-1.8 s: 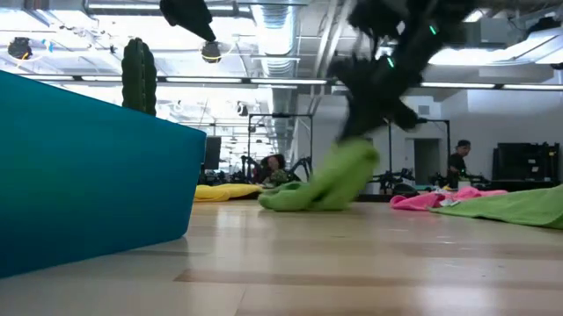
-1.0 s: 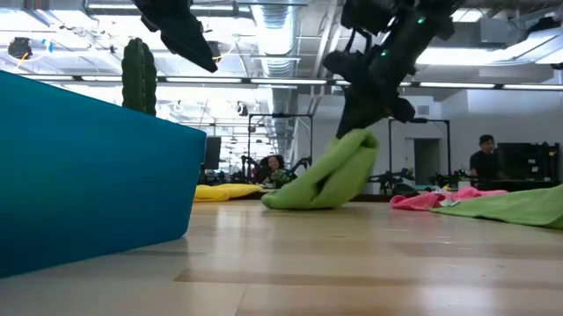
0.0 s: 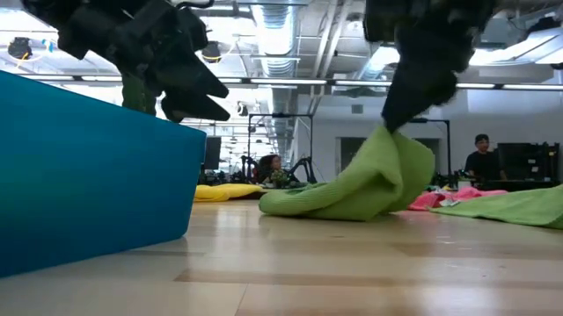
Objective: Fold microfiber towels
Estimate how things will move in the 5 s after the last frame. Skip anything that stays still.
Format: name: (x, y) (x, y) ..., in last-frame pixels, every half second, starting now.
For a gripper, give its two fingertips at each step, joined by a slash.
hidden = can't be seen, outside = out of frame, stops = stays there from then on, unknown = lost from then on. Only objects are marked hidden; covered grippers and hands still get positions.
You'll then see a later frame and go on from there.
green microfiber towel: (365, 183) (369, 189) (373, 196) (372, 197) (368, 185) (398, 162) (433, 173) (445, 176) (447, 176) (416, 163) (341, 123)
robot's left gripper: (229, 116)/(226, 94) (233, 106)/(226, 84) (239, 100)/(232, 78) (242, 97)/(235, 74) (257, 92)/(247, 75) (331, 122)/(310, 119) (375, 151)/(350, 165) (377, 189)/(355, 207) (365, 193)/(356, 198) (316, 147)/(316, 147) (260, 29)/(260, 29)
robot's right gripper: (381, 117)/(383, 130) (381, 129)/(373, 128) (369, 180)/(366, 178) (358, 200)/(356, 198) (353, 125)/(353, 126) (425, 71)/(423, 73) (518, 96)/(515, 99) (549, 95)/(545, 98) (547, 103)/(543, 106) (460, 112)/(459, 112) (403, 26)/(403, 26)

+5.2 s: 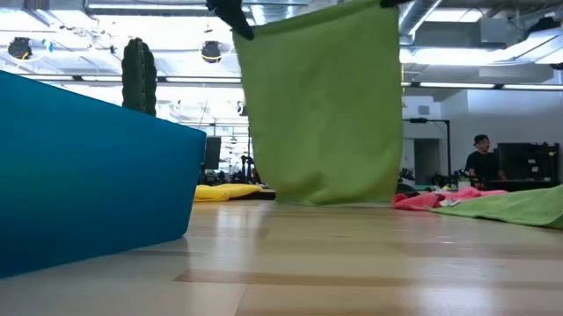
green microfiber towel: (321, 107) (320, 106) (313, 112) (309, 141) (318, 162) (317, 171) (314, 179) (314, 183) (316, 183) (318, 185) (319, 186)
robot's left gripper: (254, 37)/(254, 37) (264, 41)/(264, 41) (258, 43)/(258, 43) (211, 124)/(211, 124) (212, 142)/(212, 142) (235, 143)/(235, 143) (239, 150)/(239, 150) (238, 157)/(238, 157) (244, 155)/(244, 155) (249, 152)/(249, 152) (245, 159)/(245, 159)
robot's right gripper: (381, 4)/(382, 4) (381, 23)/(382, 23) (367, 46)/(368, 46) (381, 113)/(382, 113) (410, 104)/(411, 104) (391, 133)/(393, 132) (381, 162)/(382, 161) (380, 134)/(381, 134) (385, 162)/(386, 161) stops

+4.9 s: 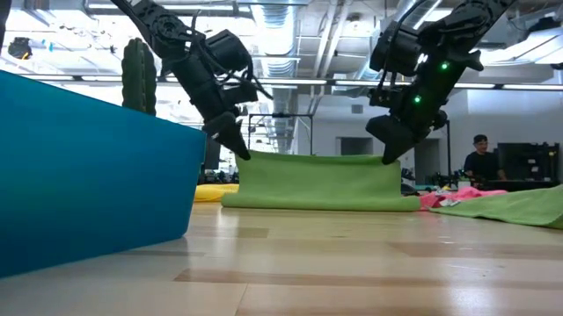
green microfiber towel: (319, 186) (318, 187) (318, 192) (319, 199) (319, 199) (319, 199) (320, 199) (320, 199) (321, 199) (315, 198) (311, 190)
robot's left gripper: (247, 157)/(247, 158) (244, 159)/(244, 160) (243, 158)/(242, 162) (245, 161)/(241, 163) (247, 162)/(234, 166) (232, 188)/(218, 195) (233, 190)/(220, 199) (236, 204)/(228, 211) (232, 209)/(231, 209) (218, 191)/(218, 191) (219, 174)/(219, 174)
robot's right gripper: (385, 163)/(388, 162) (380, 163)/(383, 162) (380, 165)/(386, 163) (369, 161)/(378, 158) (385, 175)/(384, 170) (406, 196)/(402, 189) (409, 202)/(405, 195) (421, 213)/(416, 205) (416, 215)/(415, 213) (423, 203)/(423, 203) (407, 160)/(407, 160)

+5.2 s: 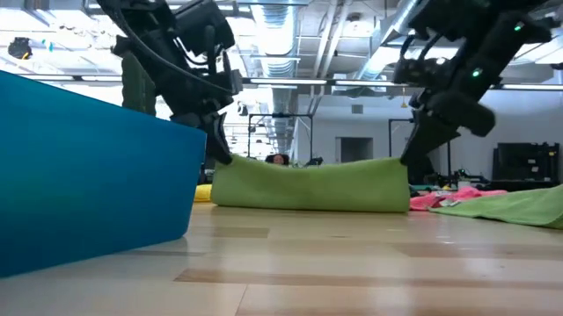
green microfiber towel: (311, 186) (309, 186) (309, 190) (310, 194) (310, 194) (310, 194) (310, 196) stops
robot's left gripper: (228, 163)/(228, 163) (234, 167)/(234, 167) (238, 180)/(238, 181) (244, 171)/(242, 180) (260, 127)/(259, 128) (262, 176)/(262, 176) (258, 184)/(258, 184) (263, 175)/(263, 175) (268, 194)/(268, 194) stops
robot's right gripper: (403, 162)/(403, 162) (397, 167)/(397, 167) (396, 175)/(396, 174) (393, 175)/(395, 172) (356, 151)/(359, 150) (367, 166)/(370, 165) (372, 202)/(375, 200) (353, 155)/(356, 155) (344, 195)/(347, 194) (338, 183)/(342, 183) (306, 182)/(310, 182)

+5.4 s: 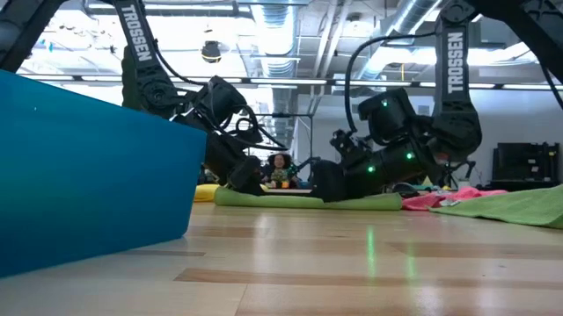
green microfiber towel: (308, 200) (305, 200) (299, 200) (299, 199) (298, 199) (298, 199) (298, 199) (296, 200) (283, 200) stops
robot's left gripper: (264, 201)/(264, 201) (267, 182)/(267, 182) (236, 203)/(236, 203) (266, 152)/(266, 152) (234, 194)/(234, 194) (277, 136)/(277, 136) (309, 178)/(309, 178) (298, 195)/(298, 195) (306, 126)/(306, 126) (313, 176)/(313, 176) (290, 194)/(290, 194)
robot's right gripper: (307, 198)/(311, 198) (299, 177)/(302, 177) (317, 198)/(321, 198) (338, 173)/(341, 173) (350, 207)/(351, 207) (341, 183)/(343, 183) (337, 177)/(338, 177) (342, 202)/(342, 202) (356, 152)/(358, 152) (361, 162)/(364, 161) (368, 206)/(376, 204)

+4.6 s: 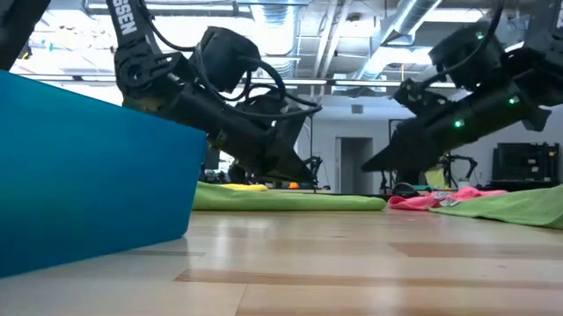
green microfiber towel: (280, 200) (278, 200) (274, 200) (271, 199) (267, 198) (252, 190) (249, 187) (238, 178) (251, 178) (262, 182) (255, 188)
robot's left gripper: (311, 179)/(311, 179) (290, 195)/(290, 195) (286, 200)/(286, 200) (282, 156)/(282, 156) (275, 204)/(275, 204) (280, 198)/(280, 198) (238, 157)/(238, 157) (194, 195)/(194, 195) (218, 207)/(218, 207) (237, 199)/(237, 199) (238, 200)/(238, 200)
robot's right gripper: (362, 169)/(365, 168) (365, 208)/(374, 207) (355, 204)/(356, 204) (358, 202)/(359, 202) (353, 194)/(355, 194) (297, 151)/(298, 151) (286, 143)/(288, 144) (265, 116)/(267, 117) (264, 115)/(265, 116) (263, 126)/(264, 127) (240, 147)/(242, 148)

